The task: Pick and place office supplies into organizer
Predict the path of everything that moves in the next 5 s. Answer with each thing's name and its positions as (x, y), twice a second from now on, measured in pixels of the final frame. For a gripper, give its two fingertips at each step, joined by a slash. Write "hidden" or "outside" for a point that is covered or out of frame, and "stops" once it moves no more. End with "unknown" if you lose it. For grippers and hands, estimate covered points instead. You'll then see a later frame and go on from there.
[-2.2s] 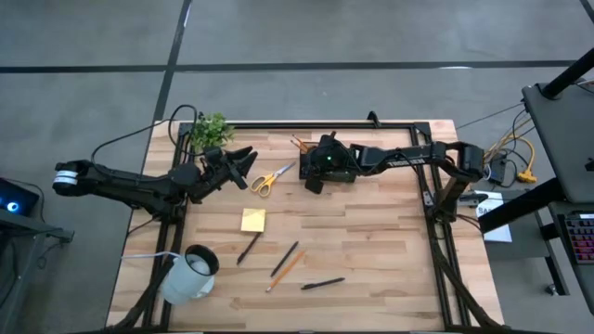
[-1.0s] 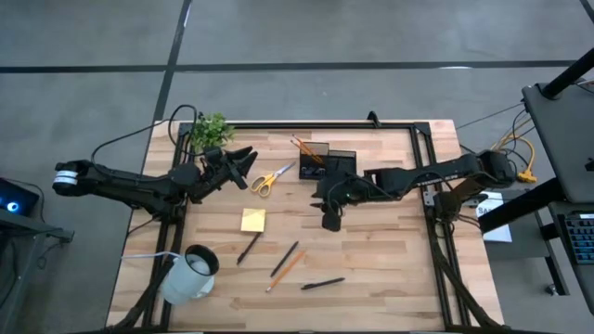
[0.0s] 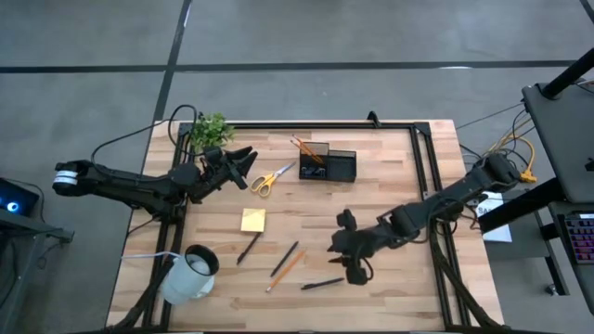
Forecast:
robot's right gripper: (329, 261)/(328, 253) (335, 271)/(335, 261) (329, 284)/(328, 271) (319, 295)/(317, 283) (323, 294)/(321, 283) (327, 289)/(326, 280) (331, 286)/(329, 276) (331, 286)/(329, 278) (330, 285)/(329, 282) stops

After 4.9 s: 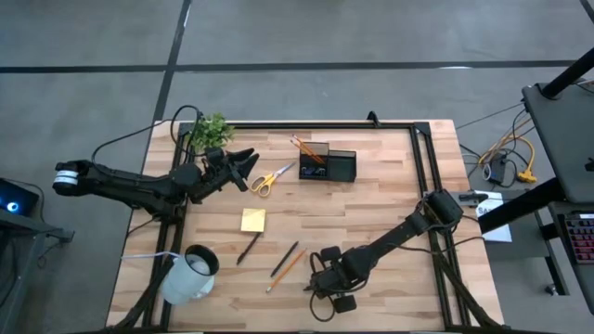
black pen: (324, 283) (322, 281) (315, 248) (309, 218) (307, 200) (305, 172) (306, 147) (307, 144) (305, 138) (305, 137) (308, 141)
robot's right gripper: (331, 285)/(331, 284) (329, 283)/(329, 282) (319, 252)/(319, 251) (315, 219)/(315, 218) (311, 206)/(312, 205) (309, 175)/(309, 174) (309, 147)/(309, 147) (306, 140)/(306, 139) (303, 137)/(303, 136) (308, 141)/(308, 140) (311, 146)/(311, 145)

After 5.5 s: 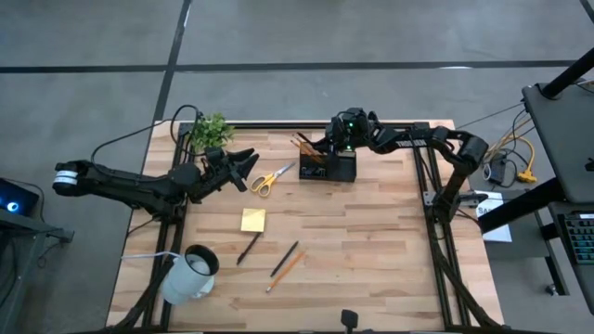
robot's right gripper: (313, 147)/(313, 146) (313, 147)/(313, 146) (313, 147)/(313, 145) (312, 144)/(313, 142) (315, 146)/(315, 143) (340, 153)/(341, 150) (345, 171)/(346, 169) (332, 179)/(332, 176) (315, 198)/(315, 193) (309, 220)/(307, 209) (300, 245)/(297, 236)

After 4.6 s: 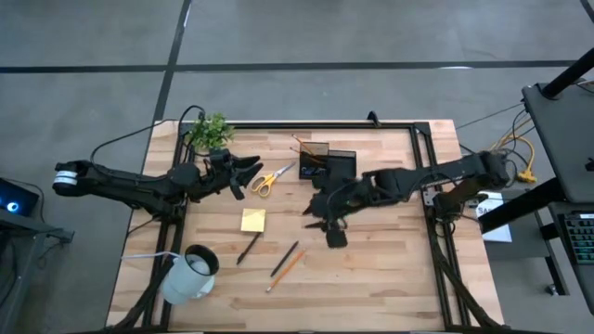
robot's right gripper: (306, 226)/(304, 216) (298, 249)/(295, 239) (290, 265)/(286, 255) (294, 270)/(289, 262) (293, 272)/(287, 264) (295, 271)/(289, 264) (295, 267)/(290, 260) (298, 264)/(293, 258) stops

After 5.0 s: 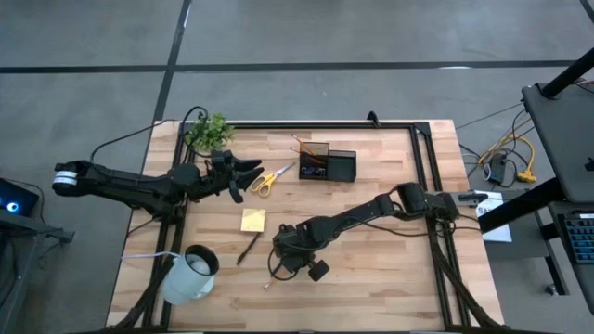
orange pencil: (285, 270) (284, 269) (282, 269) (275, 264) (269, 251) (266, 240) (264, 228) (276, 205) (289, 179) (300, 159) (310, 140)
robot's left gripper: (262, 162)/(263, 168) (262, 162)/(263, 168) (262, 161)/(263, 168) (259, 159)/(260, 165) (252, 155)/(254, 162) (249, 153)/(250, 160) (247, 152)/(249, 159) (244, 149)/(245, 157) (242, 148)/(244, 155) (243, 144)/(246, 150) (247, 145)/(251, 150)
robot's right gripper: (297, 261)/(297, 260) (296, 261)/(296, 260) (295, 260)/(295, 260) (289, 258)/(289, 257) (287, 247)/(287, 247) (285, 237)/(285, 237) (281, 230)/(281, 230) (289, 216)/(289, 216) (302, 187)/(302, 187) (305, 168)/(305, 168) (315, 144)/(315, 143)

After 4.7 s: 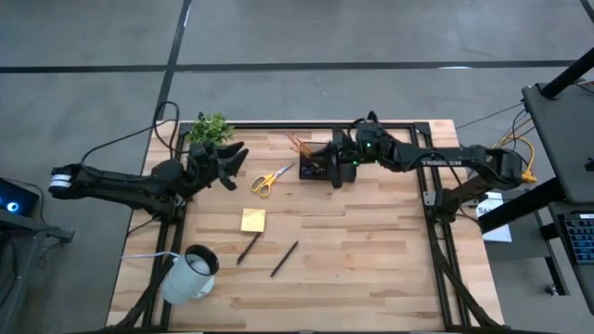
orange pencil: (305, 151) (313, 133) (308, 131) (301, 135) (301, 139) (303, 143) stops
robot's right gripper: (308, 158)/(308, 157) (316, 140)/(316, 139) (310, 137)/(310, 137) (304, 140)/(304, 140) (306, 143)/(306, 143) (308, 147)/(308, 147) (308, 144)/(308, 144) stops

